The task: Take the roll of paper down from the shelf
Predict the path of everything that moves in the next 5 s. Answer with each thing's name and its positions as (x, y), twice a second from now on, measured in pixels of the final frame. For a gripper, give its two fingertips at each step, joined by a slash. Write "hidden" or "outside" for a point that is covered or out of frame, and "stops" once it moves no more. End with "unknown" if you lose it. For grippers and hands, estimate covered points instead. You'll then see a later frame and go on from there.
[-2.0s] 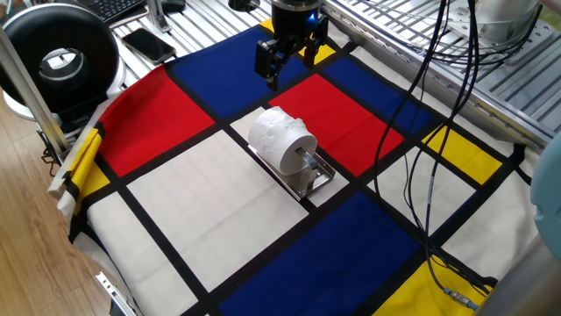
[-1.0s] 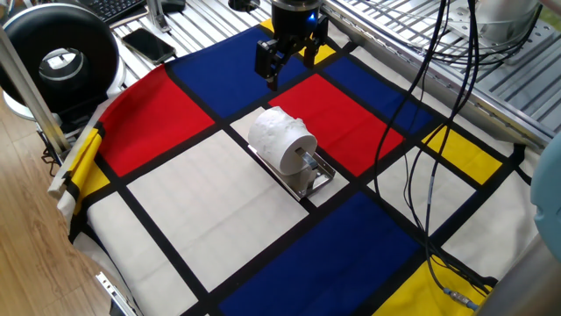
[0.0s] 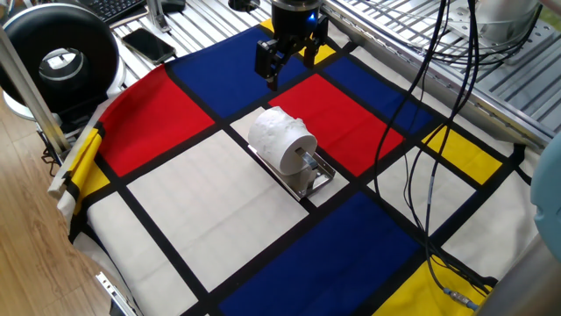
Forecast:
gripper: (273, 89)/(306, 70) (273, 89)/(306, 70) (273, 89)/(306, 70) (283, 81)/(283, 81) (273, 75)/(274, 75) (286, 74)/(286, 74) (288, 80)/(289, 80) (283, 82)/(284, 82) (285, 76)/(285, 76) (290, 80)/(290, 80) (288, 84)/(289, 84)

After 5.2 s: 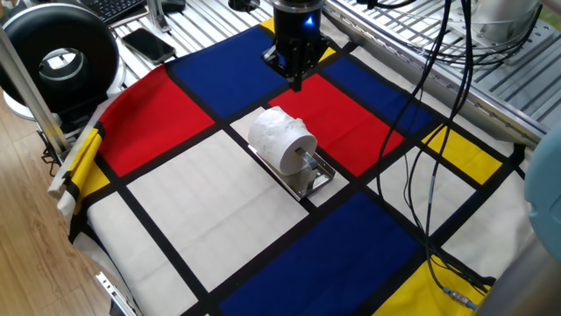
gripper: (295, 90)/(296, 90) (293, 91)/(298, 88) (285, 92)/(302, 85) (271, 90)/(302, 78) (267, 89)/(300, 76) (263, 78)/(293, 64) (259, 72)/(288, 58) (260, 73)/(288, 60) (255, 74)/(284, 61) (250, 86)/(280, 73) (256, 93)/(284, 79)

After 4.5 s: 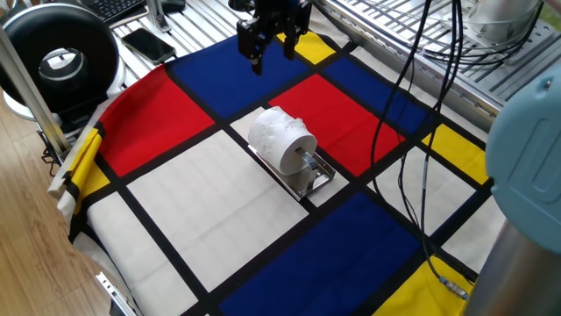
gripper: (251, 84)/(280, 71) (255, 93)/(283, 79) (259, 95)/(287, 80) (256, 103)/(287, 85) (260, 110)/(290, 91) (265, 113)/(294, 94) (263, 120)/(293, 103) (265, 123)/(294, 105) (266, 126)/(296, 108) (269, 131)/(298, 113) (273, 132)/(303, 113)

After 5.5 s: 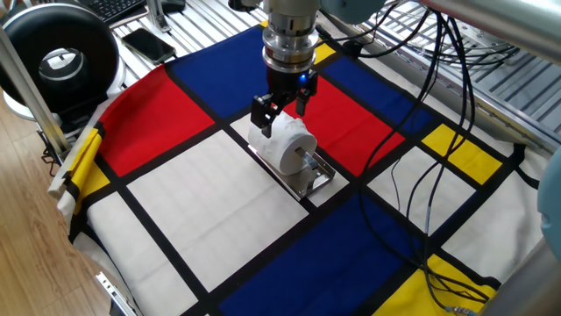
gripper: (268, 135)/(299, 116) (268, 132)/(299, 113) (272, 132)/(302, 112) (268, 134)/(300, 115) (264, 137)/(296, 118) (265, 139)/(296, 120) (269, 140)/(298, 122) (277, 139)/(291, 129) (283, 134)/(283, 134) (279, 133)/(280, 133) (273, 130)/(273, 130)

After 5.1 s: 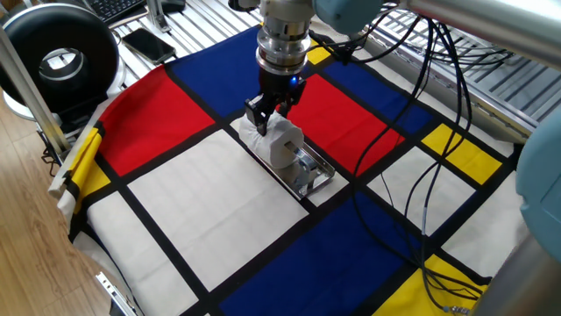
white paper roll: (271, 136) (270, 136) (269, 135) (269, 135) (266, 131) (261, 126) (260, 125) stops
gripper: (270, 130)/(270, 129) (267, 128)/(267, 128) (265, 125)/(265, 124) (260, 121)/(260, 120) (259, 120)/(259, 120) (262, 117)/(262, 117) (258, 115)/(258, 115) stops

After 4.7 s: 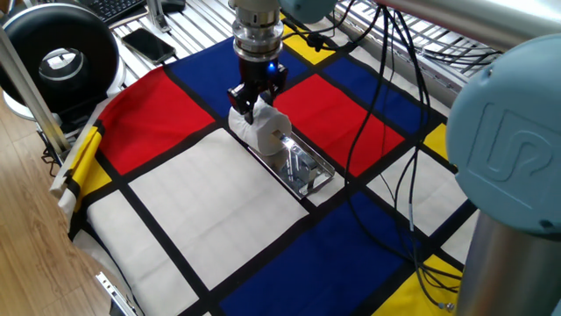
white paper roll: (259, 125) (255, 121) (256, 121) (256, 119) (255, 117) (255, 114) (253, 110) (252, 109) (252, 109) (249, 108) (238, 104)
gripper: (253, 113)/(253, 113) (253, 112)/(253, 112) (255, 113)/(255, 113) (255, 113)/(255, 113) (257, 113)/(258, 113) (255, 112)/(255, 112) (251, 110)/(252, 110) (254, 107)/(255, 107) (253, 102)/(253, 102) (252, 100)/(252, 100) (248, 100)/(248, 99)

